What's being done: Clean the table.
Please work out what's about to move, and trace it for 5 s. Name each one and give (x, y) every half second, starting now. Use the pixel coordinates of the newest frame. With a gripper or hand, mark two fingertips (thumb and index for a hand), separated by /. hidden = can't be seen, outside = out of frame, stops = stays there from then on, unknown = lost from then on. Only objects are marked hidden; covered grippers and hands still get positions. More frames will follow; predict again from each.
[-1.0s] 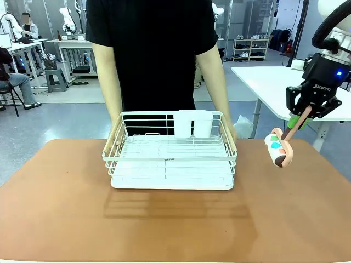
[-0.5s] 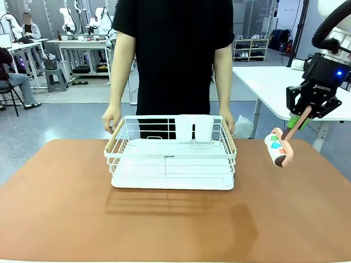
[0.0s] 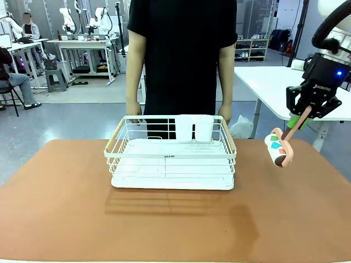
pink lint roller: (284, 140) (284, 140) (278, 131) (271, 123) (277, 138) (281, 151) (280, 153) (279, 155) (278, 158) (278, 164) (279, 166)
hand on the left: (139, 123)/(135, 126) (156, 127)/(155, 133) (154, 128)/(152, 134) (151, 129)/(149, 135) (148, 129)/(146, 135) (146, 129)/(143, 135) (144, 129)/(142, 135) stops
hand on the right: (220, 123)/(223, 127) (208, 127)/(211, 133) (203, 127)/(205, 134) (197, 128)/(200, 134) stops
robot's right gripper: (298, 128)/(291, 127) (298, 128)/(291, 127) (292, 123)/(286, 120) (281, 115)/(279, 110) (287, 138)/(286, 133) (286, 145)/(285, 140) (284, 149)/(283, 144) (287, 155)/(283, 137) (291, 162)/(286, 143) (294, 164)/(287, 143) (294, 164)/(287, 143)

